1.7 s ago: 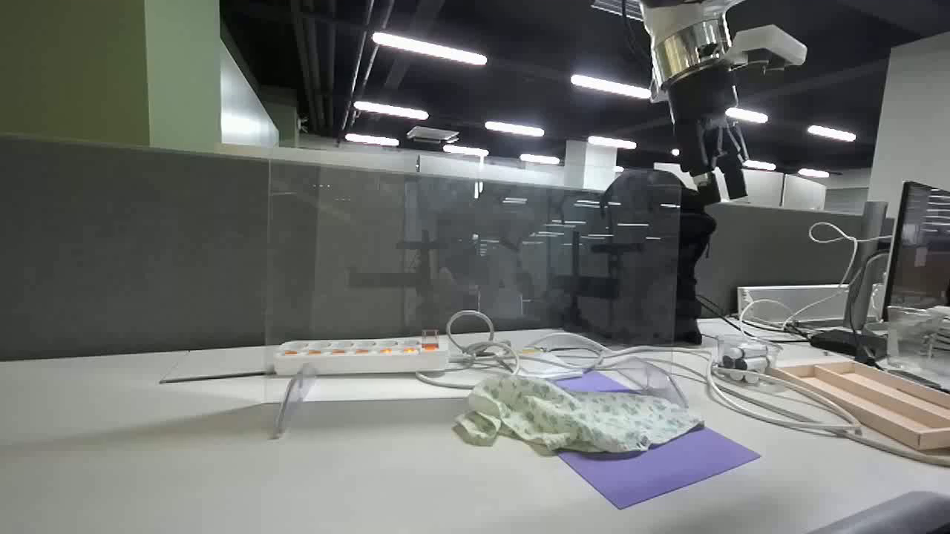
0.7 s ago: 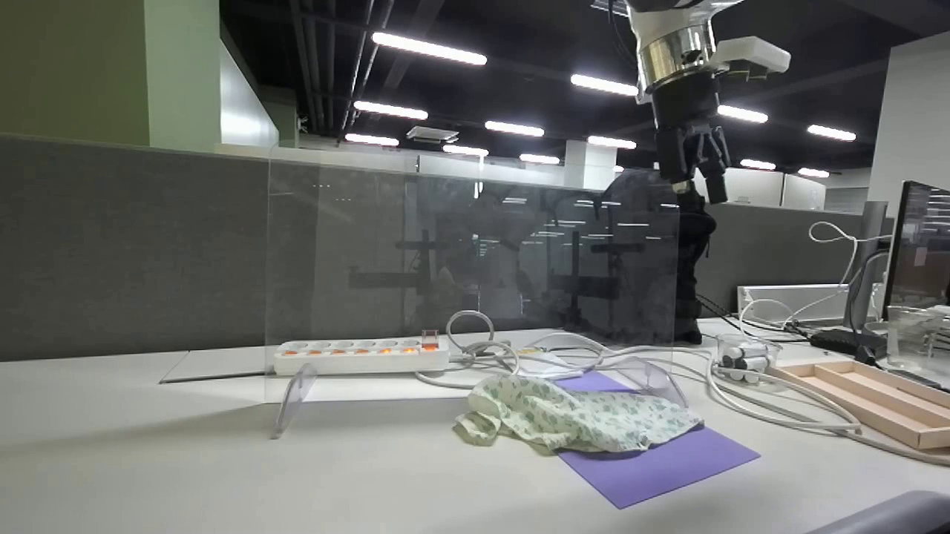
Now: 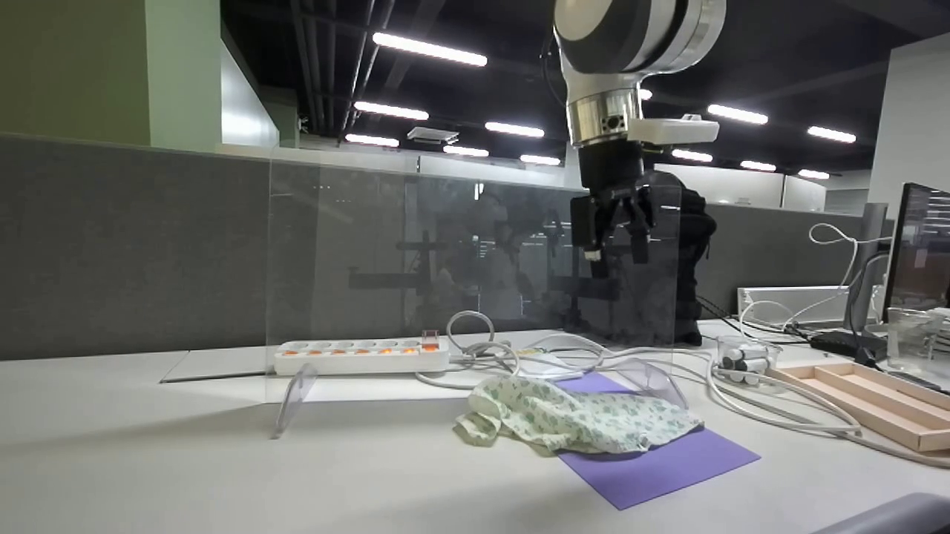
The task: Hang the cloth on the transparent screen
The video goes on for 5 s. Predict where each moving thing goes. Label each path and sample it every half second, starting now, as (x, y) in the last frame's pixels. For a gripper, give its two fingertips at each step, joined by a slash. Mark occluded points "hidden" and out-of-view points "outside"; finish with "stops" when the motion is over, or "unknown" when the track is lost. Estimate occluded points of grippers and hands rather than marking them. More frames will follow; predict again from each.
green patterned white cloth: (574, 417) (574, 417) (574, 417) (574, 417) (574, 417) (574, 417) (570, 416) (563, 415) (546, 409) (507, 383) (491, 326)
gripper: (638, 262)/(602, 277) (627, 269)/(592, 284) (588, 297)/(552, 312) (574, 333)/(542, 352) (582, 357)/(552, 379) (579, 380)/(551, 403) (566, 396)/(553, 408) (553, 404)/(553, 405) (518, 371)/(518, 371) (507, 305)/(507, 306) (506, 236)/(506, 237)

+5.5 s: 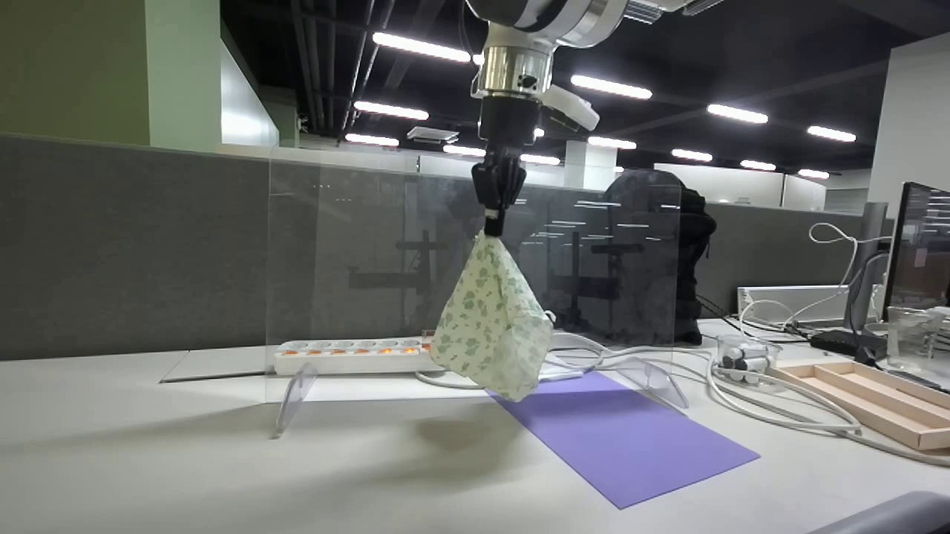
green patterned white cloth: (491, 319) (456, 248) (420, 178) (433, 129) (453, 124) (455, 124) (427, 144) (403, 152) (386, 137) (369, 121) (372, 121)
gripper: (492, 234)/(491, 235) (447, 180)/(447, 180) (430, 99)/(429, 99) (446, 62)/(446, 62) (466, 73)/(466, 73) (464, 57)/(464, 57) (443, 75)/(443, 75) (416, 78)/(416, 78) (401, 78)/(401, 77) (375, 36)/(375, 36) (405, 29)/(404, 29)

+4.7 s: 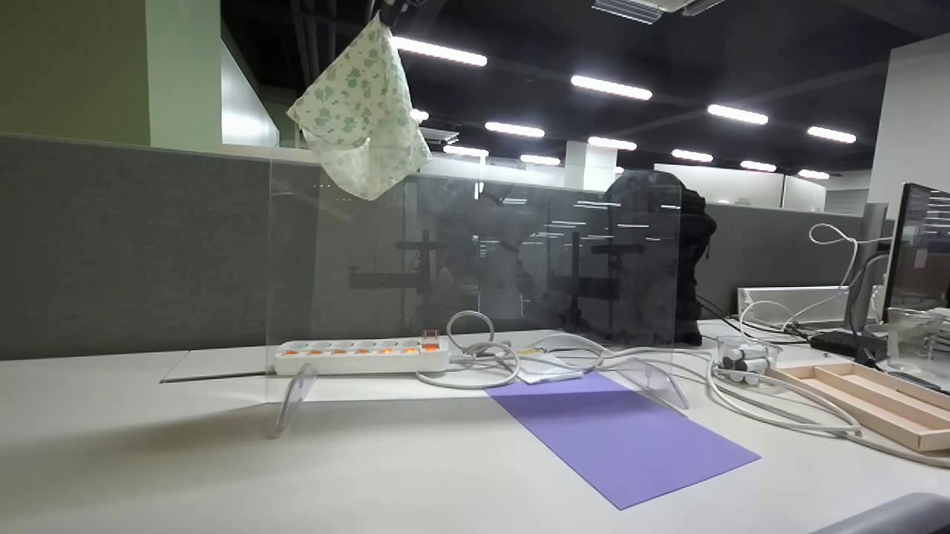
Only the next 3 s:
green patterned white cloth: (361, 114) (381, 128) (402, 141) (402, 154) (402, 167) (402, 181) (394, 203)
gripper: (384, 23)/(384, 23) (419, 41)/(419, 40) (430, 54)/(430, 54) (436, 91)/(436, 91) (443, 126)/(443, 126) (448, 146)/(447, 146) (455, 149)/(438, 137)

